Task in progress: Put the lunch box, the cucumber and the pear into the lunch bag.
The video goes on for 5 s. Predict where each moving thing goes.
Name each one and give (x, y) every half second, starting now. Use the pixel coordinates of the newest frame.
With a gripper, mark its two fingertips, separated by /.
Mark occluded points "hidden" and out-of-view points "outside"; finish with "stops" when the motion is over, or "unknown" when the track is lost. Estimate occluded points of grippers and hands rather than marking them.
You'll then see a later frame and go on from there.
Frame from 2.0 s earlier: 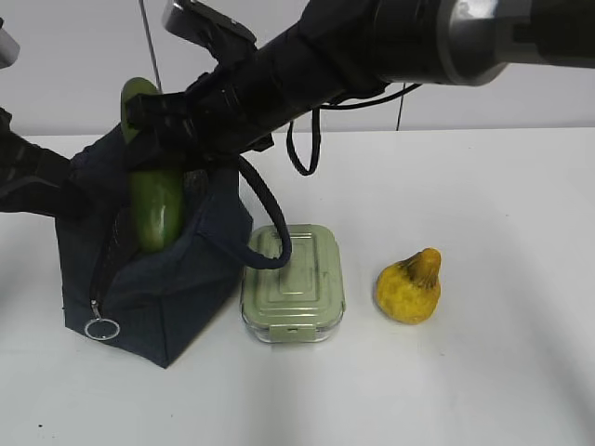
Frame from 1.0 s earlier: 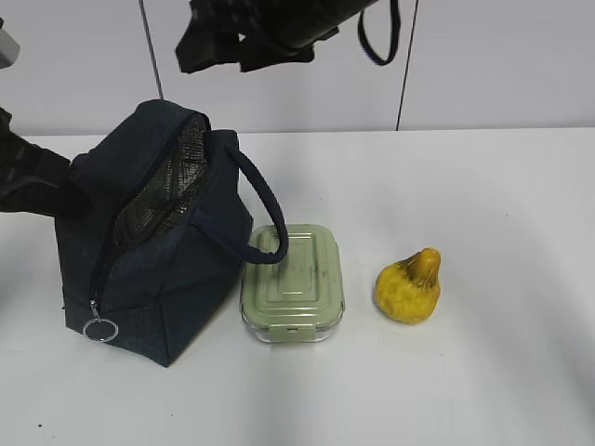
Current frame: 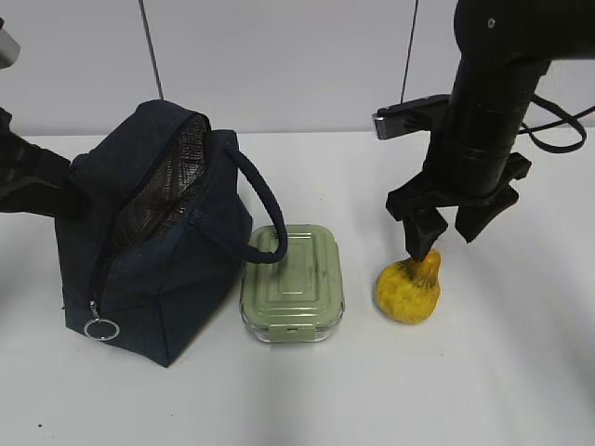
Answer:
yellow pear: (408, 289) (329, 203) (249, 117) (205, 69) hidden hidden hidden hidden hidden hidden hidden
green-lidded lunch box: (292, 283) (292, 283) (292, 283) (292, 283) (292, 283) (292, 283) (292, 283) (292, 283) (284, 285) (327, 264) (266, 222)
robot's right gripper: (412, 253)/(456, 236) (407, 282)/(426, 274) (356, 120)/(367, 118) (177, 130)/(189, 129) (162, 166)/(203, 160) (326, 169)/(361, 178) (326, 250)/(363, 266) (308, 267)/(341, 284) (303, 279)/(322, 289) (333, 259)/(350, 267) (349, 118)/(368, 128)

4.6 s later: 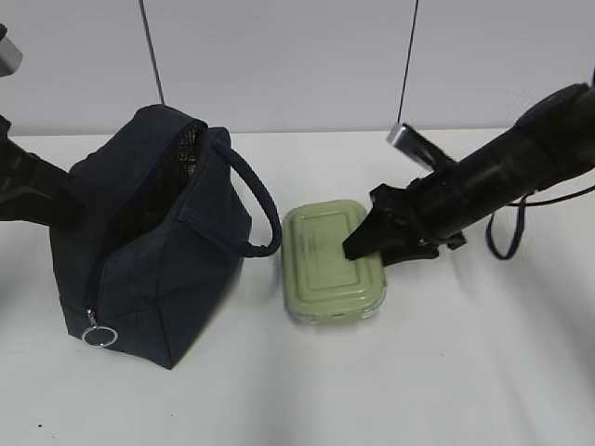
green-lidded lunch box: (333, 261) (257, 217) (181, 172) (211, 193) (167, 219) (180, 240) (184, 243) (204, 224) (273, 203) (282, 230) (277, 234)
navy lunch bag: (151, 234) (153, 237) (155, 239) (167, 232) (157, 234) (155, 235) (155, 235) (187, 224) (266, 206) (275, 232) (272, 237)
robot's left gripper: (80, 218)/(80, 218) (80, 216)/(80, 216) (83, 211)/(83, 211) (87, 206)/(87, 206) (87, 207)/(87, 207) (87, 207)/(87, 207) (87, 207)/(87, 207) (123, 198)/(123, 198) (201, 176)/(201, 176) (214, 199)/(214, 199) (178, 167)/(200, 169)
robot's right gripper: (345, 252)/(363, 259) (326, 88)/(345, 100) (164, 126)/(192, 136) (223, 183)/(250, 185) (157, 193)/(195, 196) (200, 127)/(241, 125) (221, 192)/(253, 186) (245, 150)/(248, 149) (317, 116)/(319, 115) (348, 169)/(350, 169) (331, 125)/(377, 115)

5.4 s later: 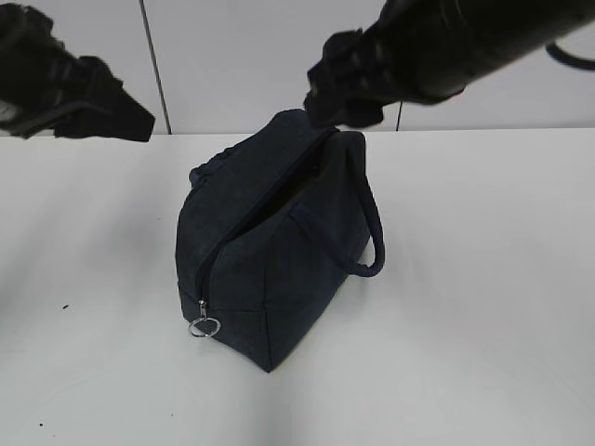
robot's left gripper: (120, 130)/(146, 133) (22, 208)/(52, 214) (15, 229)/(45, 237) (14, 229)/(45, 237) (15, 229)/(44, 237) (14, 228)/(44, 236) (14, 228)/(44, 236) (14, 228)/(44, 236) (15, 228)/(42, 236) (16, 236)/(40, 244) (51, 262)/(80, 283)
robot's right gripper: (309, 121)/(358, 104) (245, 338)/(292, 289) (196, 406)/(240, 359) (175, 397)/(215, 366) (170, 355)/(210, 333) (172, 359)/(200, 343) (190, 345)/(208, 336) (198, 336)/(200, 334) (196, 341)/(197, 341) (183, 303)/(184, 303) (179, 240)/(180, 239)

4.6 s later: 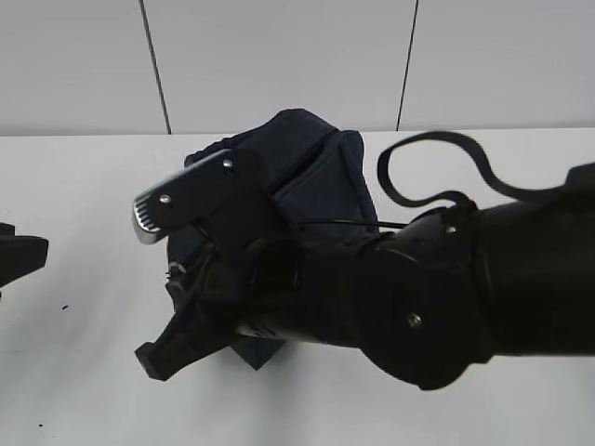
navy lunch bag: (267, 236) (264, 237) (260, 239) (263, 241) (265, 242) (270, 242) (258, 252) (250, 260) (247, 260) (243, 259) (239, 245)
robot's left gripper: (18, 243)/(42, 254) (71, 262)/(100, 285) (154, 245)/(174, 271) (191, 260)/(193, 264) (194, 262)/(194, 262) (197, 264)/(198, 264) (158, 263)/(158, 264) (125, 171)/(148, 190) (237, 119)/(261, 129) (265, 155)/(280, 160) (265, 134)/(266, 134)
robot's right gripper: (175, 294)/(175, 294) (181, 227)/(181, 226) (193, 216)/(193, 216) (193, 218)/(194, 218) (236, 160)/(236, 160) (334, 103)/(335, 102) (359, 125)/(359, 125) (357, 131)/(357, 131) (355, 134)/(355, 134) (354, 134)/(355, 134) (376, 162)/(376, 162)

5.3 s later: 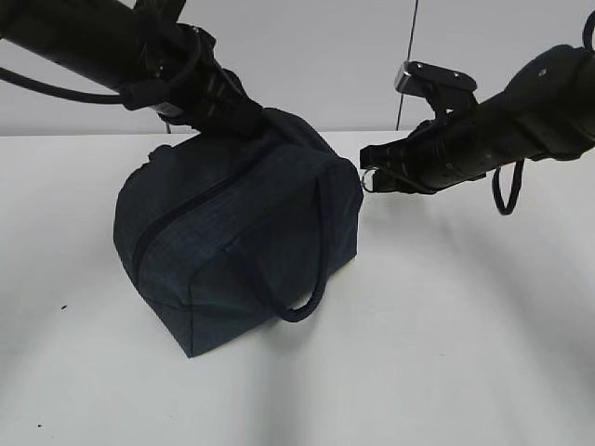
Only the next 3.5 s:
robot's left gripper: (261, 123)/(263, 124) (188, 137)/(217, 150) (51, 100)/(90, 110) outside outside stops
robot's right gripper: (381, 187)/(382, 187) (314, 117)/(348, 122) (474, 157)/(526, 149) outside outside stops

